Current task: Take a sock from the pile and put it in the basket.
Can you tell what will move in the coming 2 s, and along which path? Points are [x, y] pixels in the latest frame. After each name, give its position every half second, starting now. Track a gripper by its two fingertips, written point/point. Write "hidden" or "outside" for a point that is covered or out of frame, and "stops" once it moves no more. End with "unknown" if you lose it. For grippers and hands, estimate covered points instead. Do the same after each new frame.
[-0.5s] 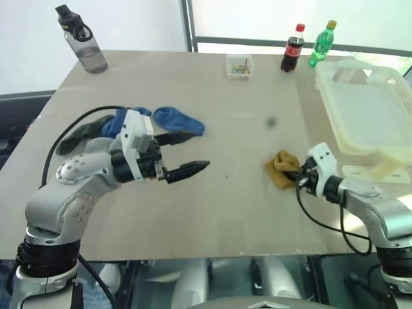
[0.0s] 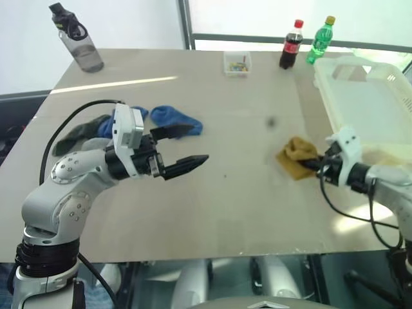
mustard brown sock: [297, 158] [372, 86] [378, 100] [378, 112] [379, 117]
left gripper: [194, 127]/[209, 156] [200, 131]/[214, 160] stops
right gripper: [297, 162]/[298, 158] [366, 89]/[368, 85] [362, 99]/[372, 91] [348, 104]/[368, 92] [327, 129]/[346, 115]

